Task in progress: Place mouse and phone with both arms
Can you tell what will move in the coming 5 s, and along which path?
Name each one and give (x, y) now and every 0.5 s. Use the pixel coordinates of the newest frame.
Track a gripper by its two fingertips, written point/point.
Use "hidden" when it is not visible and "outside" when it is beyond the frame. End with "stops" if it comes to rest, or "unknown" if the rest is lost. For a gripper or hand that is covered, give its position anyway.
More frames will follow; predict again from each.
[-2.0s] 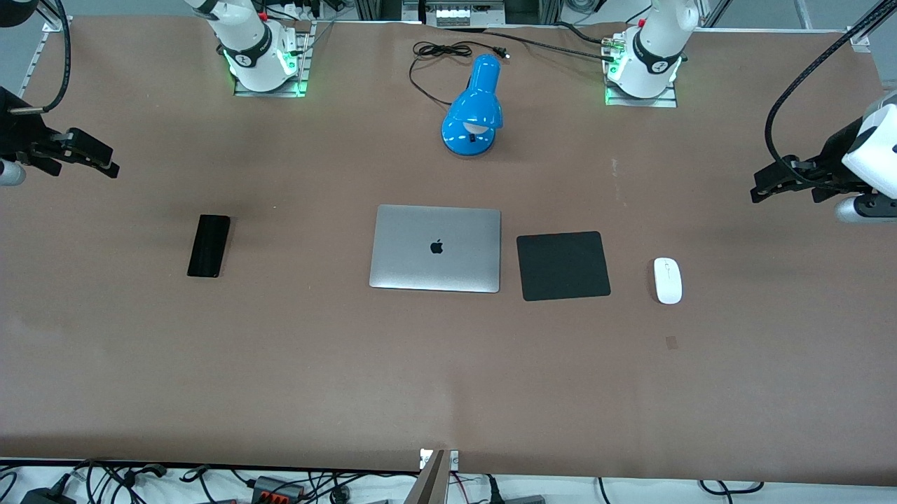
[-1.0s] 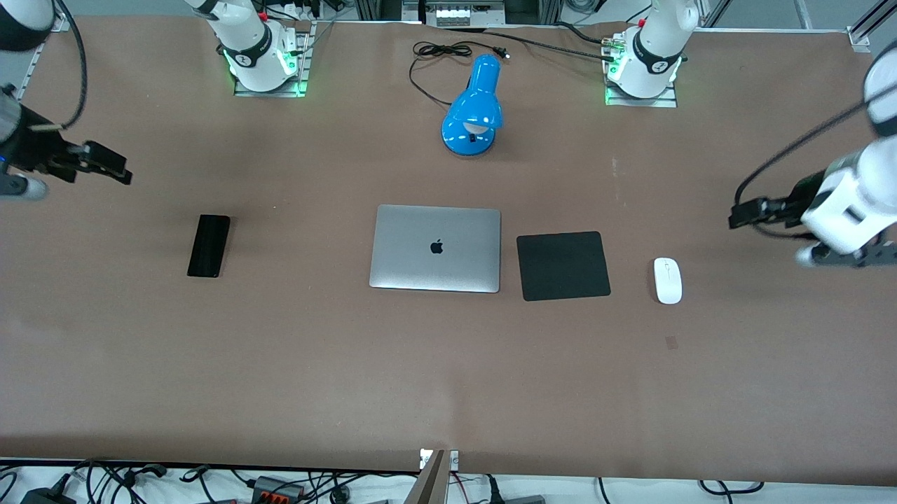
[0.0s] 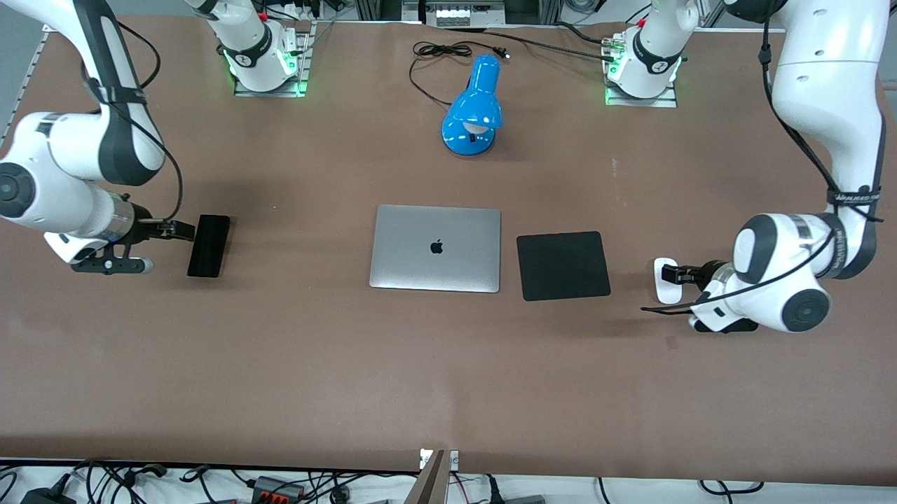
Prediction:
black smartphone: (209, 245) (209, 245) (209, 245) (209, 245) (209, 246) (210, 246) (215, 249) (241, 255) (292, 253) (321, 252) (334, 251)
white computer mouse: (667, 280) (667, 280) (667, 280) (667, 279) (668, 277) (668, 276) (655, 270) (615, 261) (580, 262) (573, 266) (573, 266)
robot's left gripper: (665, 269)/(703, 268) (662, 274)/(700, 275) (652, 282)/(689, 283) (651, 282)/(687, 283) (653, 281)/(682, 282) (655, 281)/(679, 282) (650, 272)/(674, 274) (600, 263)/(624, 266) (564, 262)/(588, 265) (559, 264)/(595, 268) (644, 270)/(688, 270)
robot's right gripper: (149, 235)/(190, 236) (170, 245)/(207, 247) (181, 245)/(215, 250) (188, 243)/(222, 248) (192, 242)/(226, 247) (197, 243)/(224, 247) (195, 246)/(223, 250) (225, 256)/(255, 255) (279, 253)/(308, 254) (310, 249)/(338, 251) (322, 248)/(349, 251)

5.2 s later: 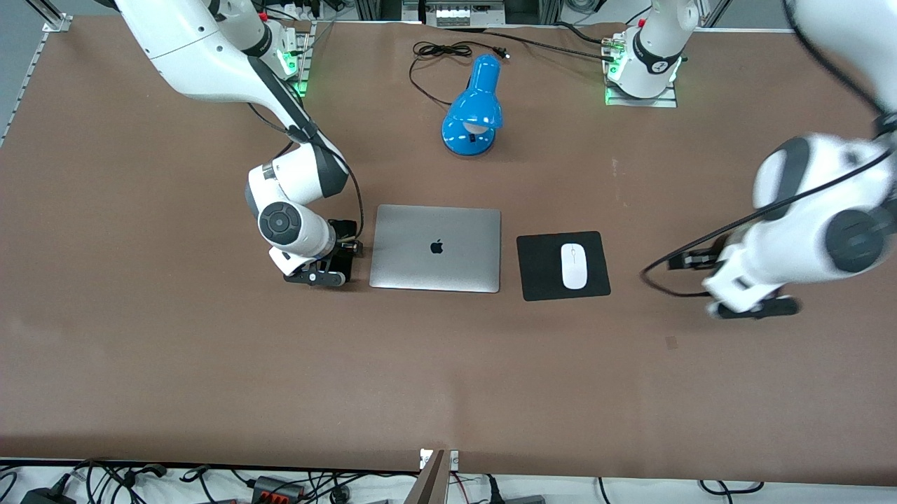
robot's left gripper: (672, 262)/(719, 259) (716, 209)/(767, 202) (686, 199)/(736, 192) (722, 200)/(774, 189) (735, 204)/(786, 192) stops
robot's right gripper: (324, 248)/(352, 251) (329, 247)/(358, 249) (295, 256)/(334, 258) (171, 248)/(220, 247) (88, 242)/(141, 245) (34, 227)/(93, 231) (54, 195)/(109, 197) (70, 191)/(124, 192) (72, 191)/(126, 192) (67, 189)/(121, 190) (57, 187)/(111, 189)

